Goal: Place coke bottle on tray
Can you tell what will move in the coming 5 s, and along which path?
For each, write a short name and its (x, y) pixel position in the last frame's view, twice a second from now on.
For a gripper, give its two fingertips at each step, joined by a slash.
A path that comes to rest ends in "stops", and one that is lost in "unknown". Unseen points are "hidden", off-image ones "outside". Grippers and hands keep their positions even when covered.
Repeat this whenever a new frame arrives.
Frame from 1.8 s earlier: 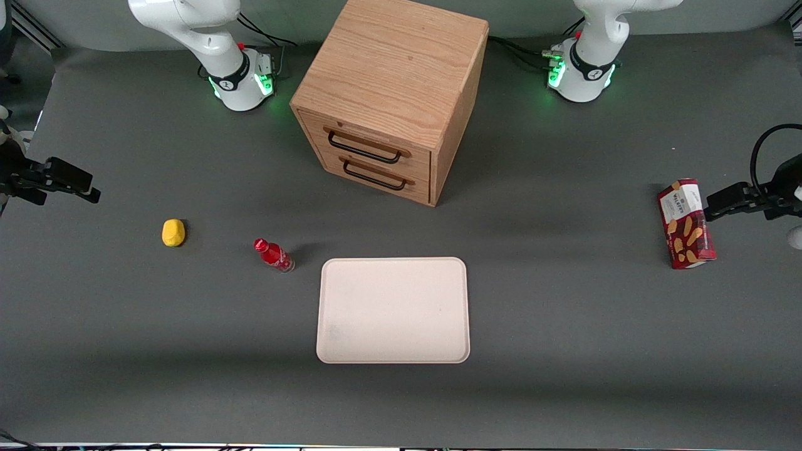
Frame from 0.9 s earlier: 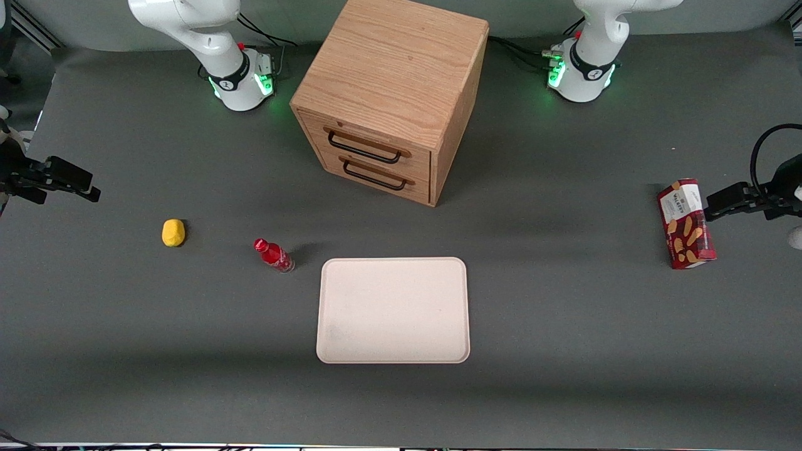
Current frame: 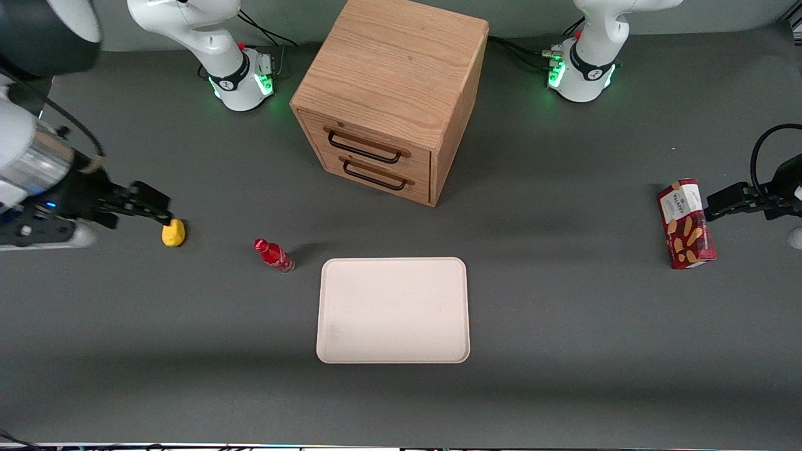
red coke bottle: (274, 256) (274, 256) (274, 256) (274, 256) (274, 256) (274, 256) (274, 256) (274, 256) (274, 256) (251, 244) (228, 219)
gripper: (122, 225)/(173, 222) (184, 231)/(234, 229) (184, 219)/(233, 218) (205, 231)/(250, 230) (235, 247)/(273, 246) (243, 249)/(278, 247) (240, 250)/(276, 249) (242, 251)/(276, 249) (255, 252)/(267, 251) (240, 248)/(253, 248) (193, 216)/(209, 216)

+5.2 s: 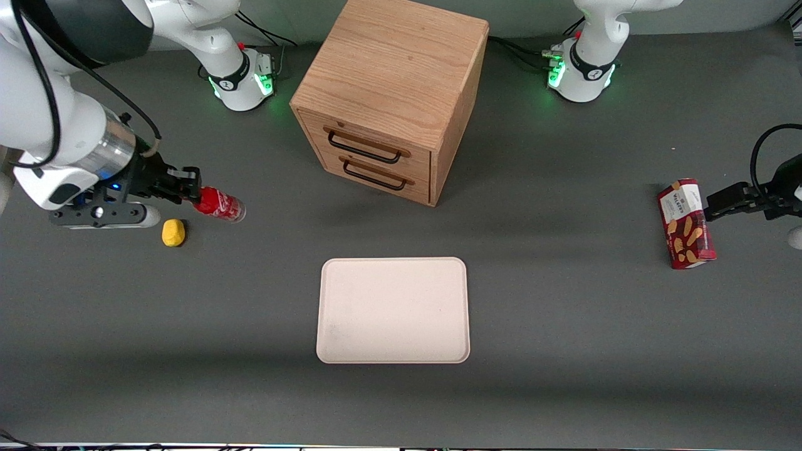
red coke bottle: (218, 203) (226, 222) (277, 259) (305, 286) (322, 307) (325, 311) (328, 315) stops
gripper: (182, 199)/(198, 199) (190, 220)/(206, 219) (250, 258)/(265, 259) (286, 289)/(301, 290) (300, 303)/(315, 304) (310, 310)/(324, 311) (313, 318)/(326, 319) (307, 318)/(334, 323) (283, 295)/(324, 303) (231, 224)/(279, 234) (133, 188)/(187, 190)

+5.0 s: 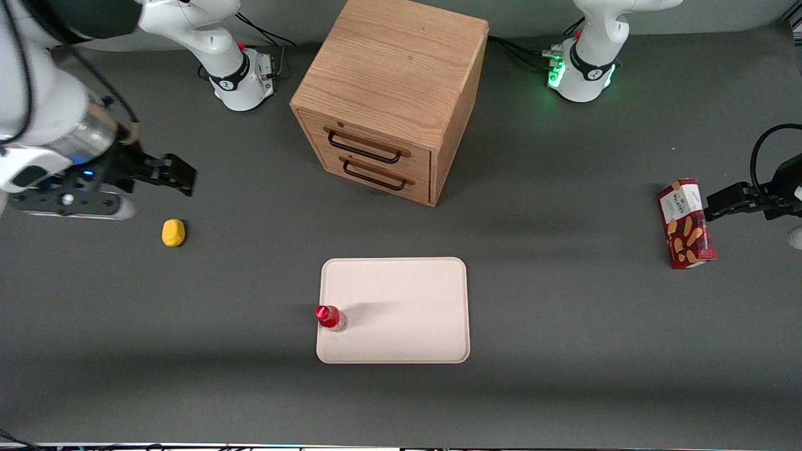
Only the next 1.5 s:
gripper: (137, 188)/(191, 191) (70, 192)/(122, 189) (58, 201)/(108, 197) (43, 199)/(94, 195)

